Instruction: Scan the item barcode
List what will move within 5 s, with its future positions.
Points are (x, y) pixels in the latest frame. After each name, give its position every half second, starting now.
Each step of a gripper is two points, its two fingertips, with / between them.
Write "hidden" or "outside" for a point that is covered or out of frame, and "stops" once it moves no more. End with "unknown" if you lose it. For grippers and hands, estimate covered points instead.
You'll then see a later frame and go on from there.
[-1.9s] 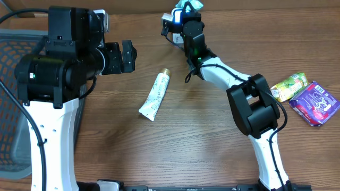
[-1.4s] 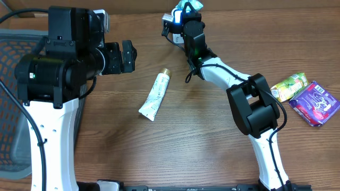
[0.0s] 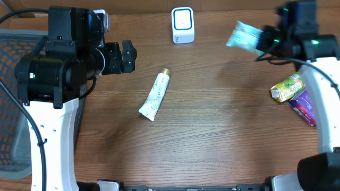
teal packet: (246, 38) (296, 75) (292, 79) hidden hidden (260, 58) stops
white tube with gold cap: (156, 95) (156, 95) (156, 95) (156, 95) (156, 95) (156, 95) (156, 96) (172, 94) (190, 89) (189, 81) (188, 63)
robot's right gripper: (264, 42)/(264, 42) (308, 80)/(308, 80) (302, 69)/(319, 90) (255, 43)/(274, 58) (185, 65)/(205, 73) (160, 85)/(176, 90) (158, 99)/(161, 100) (179, 97)/(181, 96) (191, 90)/(199, 87) (189, 94)/(190, 94) (189, 82)/(189, 82)

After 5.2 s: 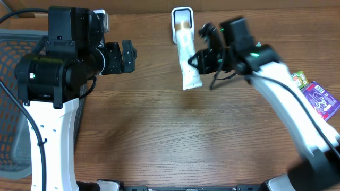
white tube with gold cap: (188, 56) (199, 52) (211, 33) hidden (217, 2) (205, 6) (196, 6) (196, 6) (198, 8) stops
robot's right gripper: (190, 62)/(191, 61) (201, 60)/(201, 59) (214, 38)/(214, 38) outside outside (205, 7)/(205, 7) (198, 6)/(198, 6) (200, 7)/(200, 7) (203, 15)/(203, 15) (204, 15)/(204, 15) (201, 11)/(201, 11)

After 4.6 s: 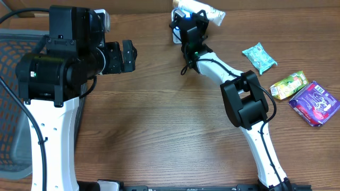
white tube with gold cap: (200, 10) (198, 10) (196, 10) (195, 10) (181, 21) (174, 31) (227, 38) (275, 62) (304, 92) (307, 95) (309, 99)
purple packet: (314, 103) (314, 103) (314, 103) (314, 103) (314, 103) (314, 103) (314, 103) (316, 105) (318, 107) (322, 112) (326, 116)
robot's right gripper: (204, 12)/(204, 12) (200, 12)/(200, 12) (201, 14)/(201, 14) (201, 14)/(201, 14) (186, 21)/(186, 21) (179, 37)/(179, 37) (219, 41)/(219, 41) (297, 73)/(297, 73) (296, 86)/(303, 94) (285, 66)/(308, 84) (269, 71)/(301, 77)

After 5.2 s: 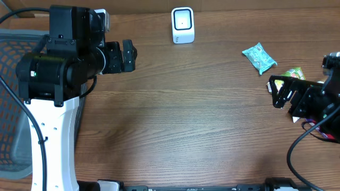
robot's left gripper: (100, 56)/(134, 53) (100, 56)/(134, 53) (100, 56)/(134, 53) (100, 56)/(134, 53) (100, 56)/(134, 53) (100, 56)/(134, 53) (100, 56)/(134, 53) (100, 57)/(134, 54) (85, 105)/(118, 98) (76, 95)/(110, 93) (91, 105)/(122, 106)
robot's right gripper: (271, 79)/(303, 83) (274, 78)/(308, 84) (283, 85)/(318, 89) (255, 102)/(284, 99) (247, 109)/(275, 106) stops

